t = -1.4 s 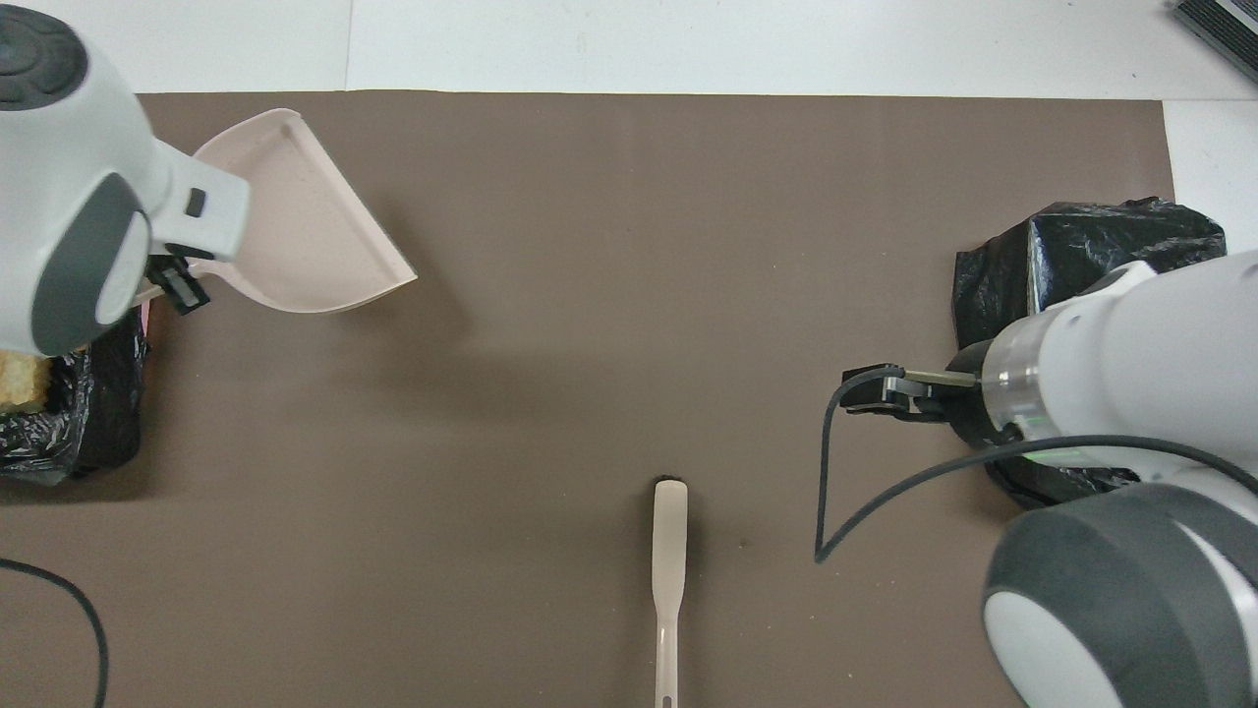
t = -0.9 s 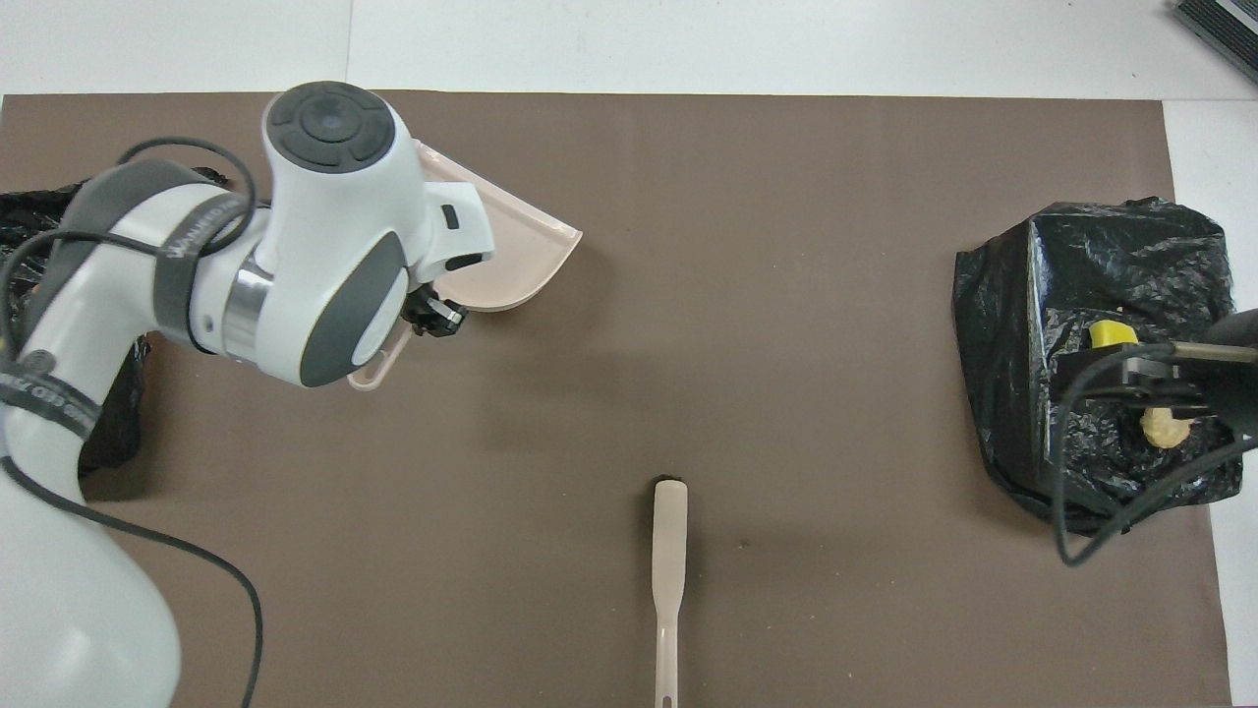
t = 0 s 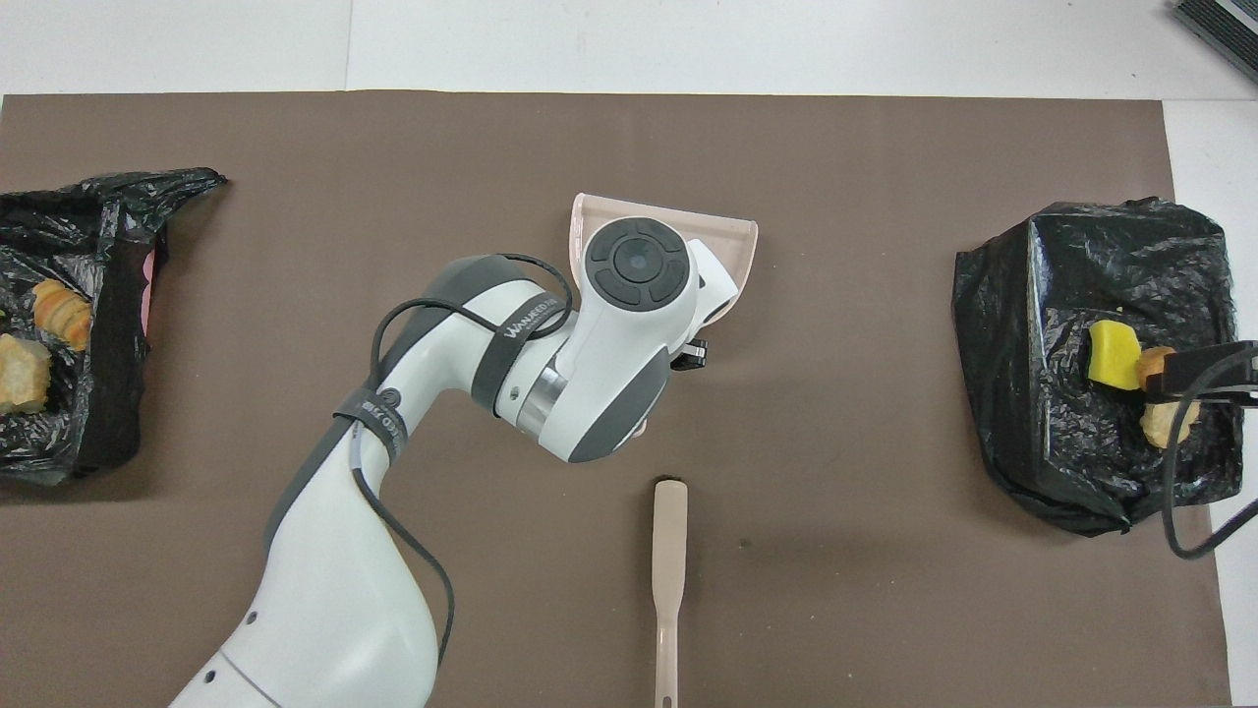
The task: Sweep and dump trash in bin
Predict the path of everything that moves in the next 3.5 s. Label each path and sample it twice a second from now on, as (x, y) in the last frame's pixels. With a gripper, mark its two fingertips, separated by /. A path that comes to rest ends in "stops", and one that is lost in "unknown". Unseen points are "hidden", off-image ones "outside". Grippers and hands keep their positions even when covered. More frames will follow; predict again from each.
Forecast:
beige dustpan: (660, 277) (682, 288) stops
robot's left gripper: (655, 359)/(631, 355) (680, 365)/(656, 362) (687, 359)/(635, 353) (612, 292)/(530, 291) (384, 274)/(281, 261) (176, 359)/(55, 342) (118, 346)/(0, 332) (127, 329)/(12, 316)

